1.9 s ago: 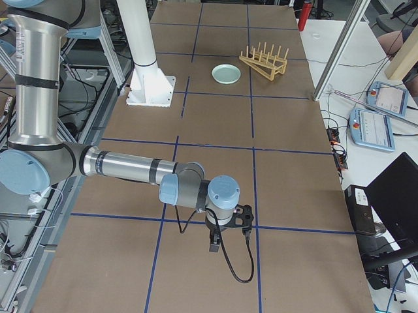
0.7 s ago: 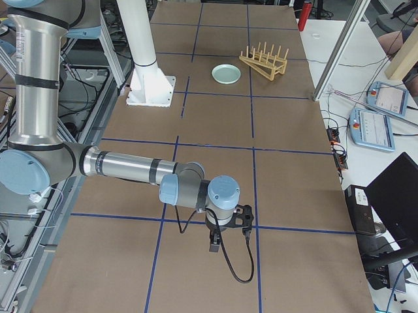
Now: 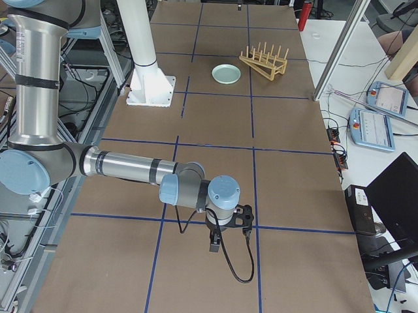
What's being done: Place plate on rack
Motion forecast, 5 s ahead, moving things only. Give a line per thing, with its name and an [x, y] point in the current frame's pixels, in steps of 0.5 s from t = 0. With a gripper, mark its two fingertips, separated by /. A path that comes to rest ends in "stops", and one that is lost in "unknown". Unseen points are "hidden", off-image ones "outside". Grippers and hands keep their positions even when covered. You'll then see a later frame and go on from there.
pale green plate: [226, 74] [226, 74] [226, 74] [226, 74] [226, 74] [227, 73] [229, 70] [241, 58] [260, 38] [275, 30] [282, 31]
right gripper: [239, 10]/[238, 4] [240, 39]/[238, 33] [236, 58]/[234, 52] [230, 76]/[230, 69] [226, 86]/[226, 80] [226, 84]/[226, 79] [230, 76]/[230, 73] [244, 57]/[243, 55] [265, 27]/[263, 27] [280, 17]/[277, 18] [286, 18]/[283, 19]

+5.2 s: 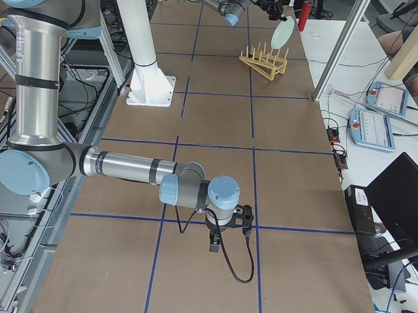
pale green plate: [283, 33] [282, 37] [279, 41] [278, 45] [277, 48] [277, 51] stops
right gripper: [287, 20]/[284, 20] [286, 24]/[283, 25] [284, 29]/[281, 30] [282, 32]/[280, 33] [281, 36]/[278, 37] [280, 35]/[276, 37] [279, 29]/[273, 33] [274, 23]/[268, 25] outside outside outside

